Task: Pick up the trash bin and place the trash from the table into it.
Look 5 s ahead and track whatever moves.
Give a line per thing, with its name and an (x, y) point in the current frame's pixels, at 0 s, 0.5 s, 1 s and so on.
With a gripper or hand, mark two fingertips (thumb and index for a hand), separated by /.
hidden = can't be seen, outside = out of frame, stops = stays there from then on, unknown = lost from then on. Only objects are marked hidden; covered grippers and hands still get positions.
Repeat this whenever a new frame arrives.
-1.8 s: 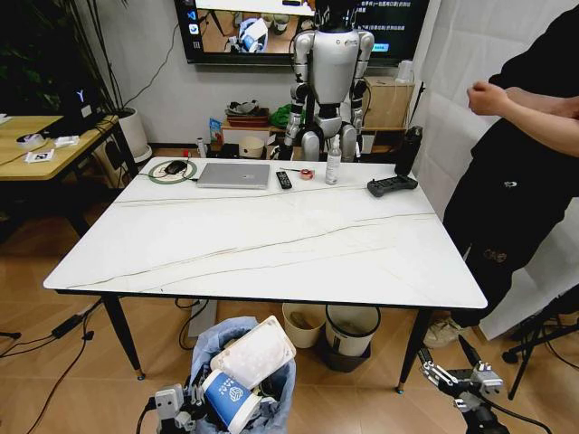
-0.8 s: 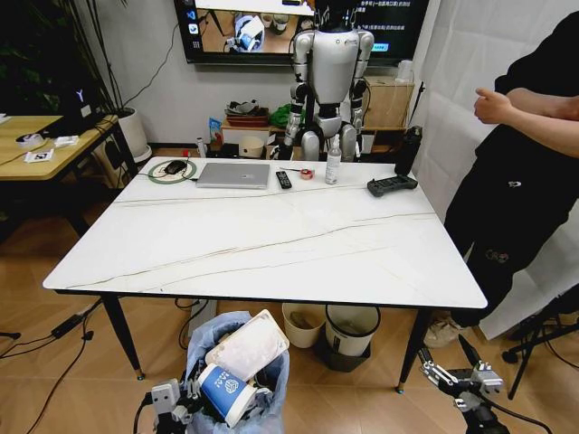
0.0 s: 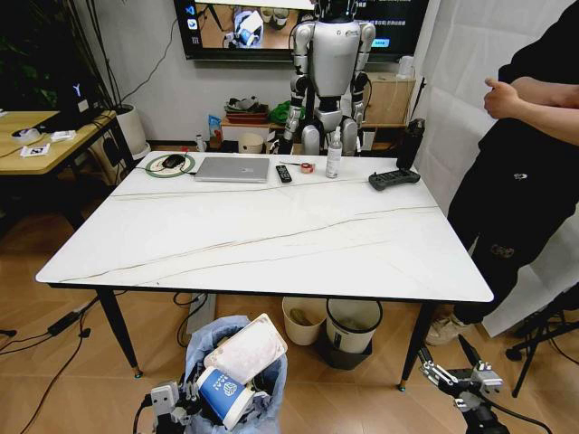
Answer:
human hand on the left: (486, 80)/(488, 97) (485, 71)/(493, 85) (494, 61)/(498, 76) (498, 58)/(500, 73) (525, 39)/(524, 52) outside outside outside outside outside outside

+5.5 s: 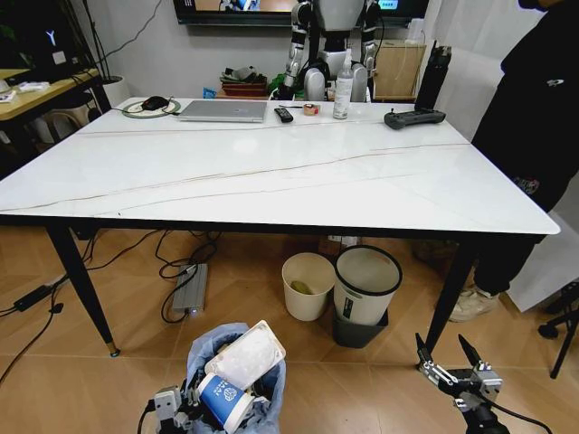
trash bin with blue liner: (235, 391) (234, 393) (234, 394) (234, 393) (234, 392) (235, 392) (235, 389) (232, 386) (226, 383) (216, 376) (216, 374)
blue and white paper cup: (225, 401) (224, 405) (224, 406) (224, 405) (224, 404) (225, 403) (224, 399) (222, 396) (217, 391) (206, 381) (205, 377)
white plastic food tray: (245, 356) (244, 359) (244, 360) (244, 359) (244, 358) (245, 359) (245, 355) (242, 353) (235, 349) (222, 340) (218, 337)
robot's left gripper: (195, 373)/(195, 373) (194, 376)/(194, 376) (194, 377)/(194, 377) (194, 376)/(194, 376) (194, 376)/(194, 376) (195, 375)/(195, 375) (193, 371)/(194, 371) (192, 370)/(192, 370) (188, 367)/(188, 367) (177, 363)/(177, 363) (174, 363)/(174, 363)

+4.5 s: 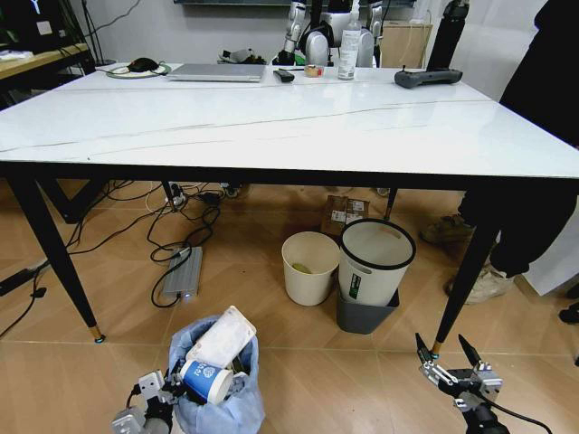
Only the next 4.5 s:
trash bin with blue liner: (216, 376) (216, 374) (215, 369) (215, 362) stops
blue and white paper cup: (206, 381) (205, 377) (208, 370) (213, 362) (215, 363) (211, 366) stops
white plastic food tray: (222, 340) (218, 337) (213, 335) (208, 334) stops
robot's left gripper: (177, 363)/(177, 363) (174, 363)/(174, 363) (171, 367)/(180, 362) (161, 373)/(186, 359) (156, 376)/(187, 359) (146, 376)/(178, 360) (129, 370)/(165, 354) (118, 331)/(163, 325) (131, 322)/(178, 321) (131, 323)/(178, 322)

